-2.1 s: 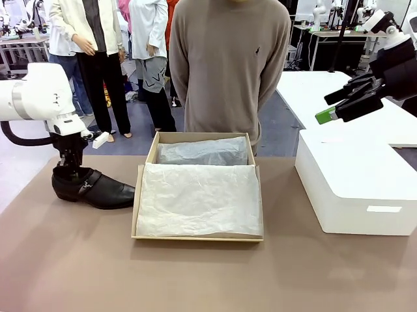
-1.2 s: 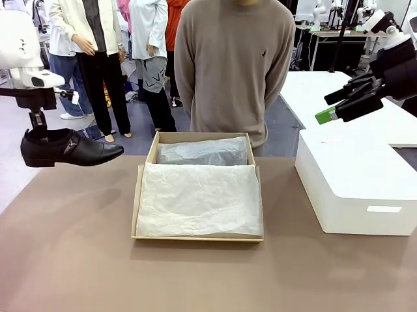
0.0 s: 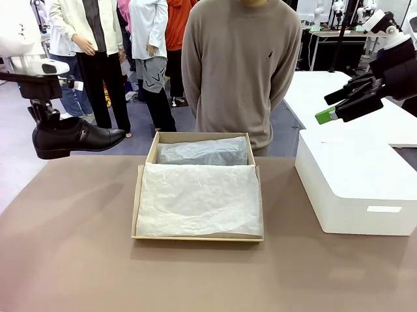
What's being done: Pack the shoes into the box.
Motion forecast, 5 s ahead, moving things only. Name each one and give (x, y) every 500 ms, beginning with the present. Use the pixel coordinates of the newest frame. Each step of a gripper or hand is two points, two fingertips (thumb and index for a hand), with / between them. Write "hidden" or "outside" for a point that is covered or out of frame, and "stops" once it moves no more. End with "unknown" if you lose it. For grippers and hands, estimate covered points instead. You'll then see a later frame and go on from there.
black leather shoe: (77, 138) (91, 127) (107, 122) (110, 123) (121, 121) (140, 117) (152, 115) (155, 116) (169, 118) (183, 121) (193, 123)
robot's left gripper: (53, 141)/(52, 140) (67, 134)/(66, 134) (94, 124)/(93, 124) (94, 126)/(93, 126) (107, 124)/(106, 125) (134, 119)/(132, 119) (148, 120)/(147, 120) (148, 121)/(147, 121) (176, 126)/(175, 126) (203, 126)/(202, 127) (207, 130)/(207, 130)

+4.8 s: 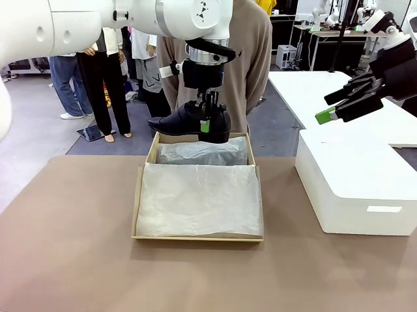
black leather shoe: (192, 122) (196, 125) (200, 128) (206, 133) (208, 138) (207, 141) (207, 147) (206, 152) (206, 158) (205, 173) (205, 173)
white tissue paper: (199, 200) (199, 200) (199, 200) (199, 200) (199, 200) (199, 200) (199, 200) (199, 200) (200, 197) (200, 185) (200, 186)
robot's left gripper: (208, 130)/(207, 130) (208, 130)/(207, 131) (219, 135)/(219, 135) (228, 139)/(228, 140) (232, 145)/(232, 146) (231, 148)/(231, 148) (230, 153)/(230, 153) (229, 158)/(229, 159) (229, 161)/(229, 162) (228, 154)/(228, 161) (222, 129)/(222, 142)

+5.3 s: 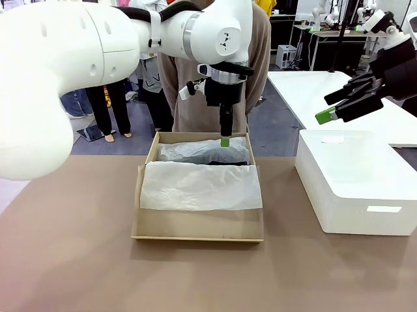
white tissue paper: (201, 187) (201, 187) (201, 187) (201, 187) (201, 187) (201, 187) (201, 187) (201, 187) (201, 188) (195, 186) (192, 178)
hand on the left: outside outside outside outside outside outside (220, 132)/(213, 139) (219, 136)/(213, 142) (218, 141)/(213, 146) (214, 135)/(210, 142) (207, 129)/(203, 138)
hand on the right: outside outside outside outside (249, 133)/(253, 138) (235, 125)/(239, 131) (218, 162)/(216, 168) (215, 165)/(214, 172) (212, 168)/(212, 175) (219, 176)/(223, 182) (223, 175)/(228, 180)
robot's left gripper: (226, 131)/(226, 145) (227, 132)/(226, 146) (222, 121)/(213, 135) (189, 102)/(164, 112) (177, 108)/(147, 114) (181, 107)/(151, 114) (168, 106)/(139, 107) (129, 107)/(112, 103) (104, 117)/(103, 111) (106, 114)/(107, 112) (107, 113)/(107, 113)

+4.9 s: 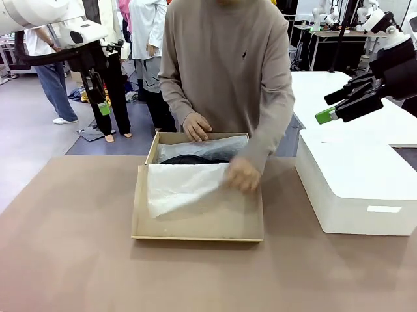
white tissue paper: (190, 184) (200, 156) stops
hand on the left: (211, 129)/(208, 139) (188, 129)/(183, 133) (188, 135)/(181, 141) (178, 145)/(172, 150) (185, 126)/(179, 131) (191, 104)/(187, 109) (183, 121)/(178, 127) (176, 135)/(171, 141) outside outside outside
hand on the right: (225, 182)/(231, 187) (214, 145)/(216, 149) (216, 139)/(217, 145) (211, 131)/(219, 146) (222, 115)/(231, 131) (242, 99)/(249, 107) outside outside outside outside outside
robot's left gripper: (108, 113)/(108, 113) (108, 113)/(108, 113) (105, 117)/(105, 117) (108, 125)/(108, 125) (105, 131)/(105, 131) (107, 131)/(107, 131) (110, 145)/(110, 145) (120, 169)/(120, 169) (121, 175)/(121, 175) (121, 175)/(121, 175) (124, 182)/(124, 182)

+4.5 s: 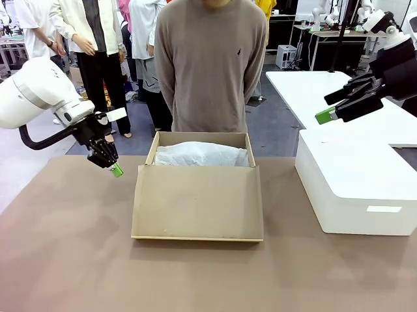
cardboard shoebox lid: (197, 203) (197, 203) (197, 203) (197, 203) (197, 203) (197, 203) (197, 203) (197, 201) (197, 196) (198, 177) (199, 143)
robot's left gripper: (121, 175)/(121, 175) (124, 182)/(124, 182) (130, 181)/(130, 181) (134, 188)/(134, 188) (138, 196)/(138, 196) (141, 201)/(141, 201) (146, 204)/(146, 204) (145, 205)/(145, 205) (147, 194)/(147, 194) (145, 181)/(145, 181) (146, 163)/(146, 163)

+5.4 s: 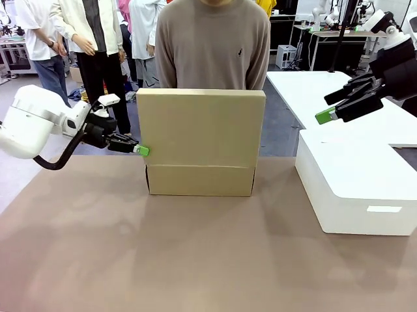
cardboard shoebox lid: (201, 127) (200, 134) (200, 141) (200, 148) stops
robot's left gripper: (150, 152)/(150, 152) (151, 141)/(151, 141) (153, 143)/(153, 143) (153, 143)/(153, 143) (152, 142)/(152, 142) (141, 125)/(140, 122) (130, 124)/(125, 118) (121, 126)/(113, 119) (119, 129)/(110, 122) (119, 129)/(111, 122) (116, 119)/(106, 107)
robot's right gripper: (327, 102)/(315, 120) (327, 102)/(315, 120) (327, 102)/(315, 120) (327, 102)/(315, 120) (326, 101)/(314, 119) (302, 87)/(288, 102) (270, 88)/(256, 99) (247, 105)/(240, 110) (241, 112)/(241, 112) (240, 112)/(240, 112) (225, 120)/(225, 120)

